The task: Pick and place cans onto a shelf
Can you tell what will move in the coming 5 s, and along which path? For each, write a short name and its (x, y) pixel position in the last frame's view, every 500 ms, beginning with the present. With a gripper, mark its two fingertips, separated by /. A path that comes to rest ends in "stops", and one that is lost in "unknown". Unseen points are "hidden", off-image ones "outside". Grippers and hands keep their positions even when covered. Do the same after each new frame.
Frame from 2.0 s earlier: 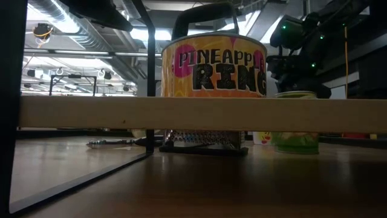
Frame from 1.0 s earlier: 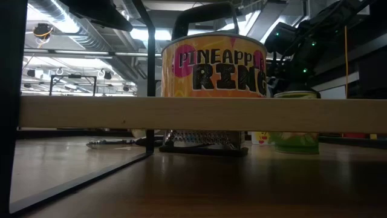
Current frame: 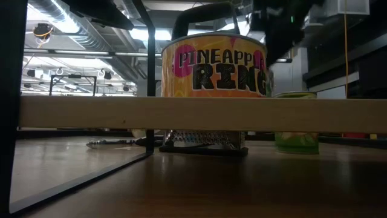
white mixed fruit can: (255, 84) (257, 58) (274, 64) (278, 72) (272, 69) stops
robot's left gripper: (131, 28)/(129, 26) (131, 28)/(129, 26) (131, 28)/(130, 26) (131, 28)/(129, 26) (131, 28)/(129, 26) (131, 28)/(129, 26) (131, 28)/(129, 26) (131, 28)/(129, 26) (131, 28)/(129, 27) (148, 13)/(148, 11) (165, 8)/(166, 6)
robot's right gripper: (255, 71)/(255, 71) (248, 24)/(248, 24) (259, 36)/(258, 37) (257, 56)/(257, 57) (254, 42)/(254, 44) (254, 54)/(253, 55) (255, 54)/(254, 56) (257, 50)/(253, 56) (271, 5)/(266, 13) (287, 20)/(284, 24) (290, 41)/(287, 44)

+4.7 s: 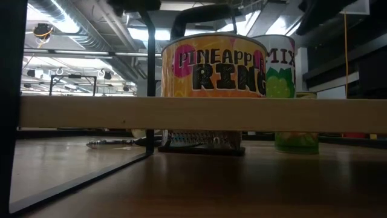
robot's left gripper: (158, 6)/(158, 4) (173, 18)/(174, 16) (179, 46)/(180, 45) (180, 61)/(181, 59) (172, 80)/(173, 79) (175, 107)/(174, 107) (175, 110)/(175, 110) (178, 107)/(178, 107) (176, 117)/(176, 118) stops
robot's right gripper: (293, 33)/(290, 36) (283, 43)/(280, 46) (280, 46)/(278, 49) stops

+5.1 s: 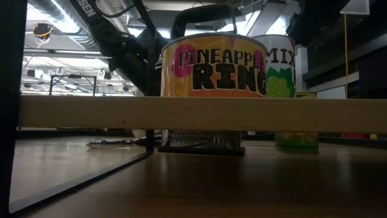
teal mandarin orange can: hidden hidden (187, 51) hidden hidden hidden (336, 30) (337, 36) (337, 45) (336, 54) (335, 57)
robot's left gripper: (180, 114)/(180, 114) (186, 86)/(186, 86) (181, 30)/(181, 30) outside outside outside outside outside (320, 13)/(321, 12) (320, 15)/(323, 8) outside
robot's right gripper: (279, 44)/(276, 48) (279, 44)/(276, 48) (279, 44)/(276, 48) (281, 43)/(278, 47) (293, 27)/(288, 32) (312, 14)/(307, 20) (311, 14)/(306, 20) (309, 12)/(303, 18) (301, 2)/(296, 9) (303, 3)/(298, 10) outside

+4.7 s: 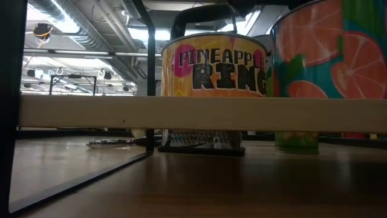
teal mandarin orange can: (336, 57) (335, 57) (334, 57) (334, 57) (334, 57) (334, 57) (334, 57) (334, 57) (342, 55) (361, 51) (380, 47)
robot's left gripper: (320, 12)/(323, 2) outside outside outside outside outside outside stops
robot's right gripper: outside/(297, 6) outside outside/(319, 8) (347, 24)/(321, 33) (367, 4)/(335, 16) outside outside outside (368, 40)/(334, 47) (376, 37)/(370, 39) outside

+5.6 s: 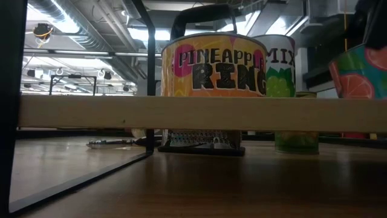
teal mandarin orange can: (367, 78) (374, 81) (371, 81) (371, 81) (370, 81) (366, 74) (346, 42) (342, 56) stops
robot's right gripper: (351, 57)/(350, 59) (353, 53)/(346, 62) outside/(375, 19) outside/(382, 49) outside/(382, 72) outside/(384, 62) (350, 7)/(348, 9) (341, 27)/(331, 34) (341, 24)/(329, 32) outside outside

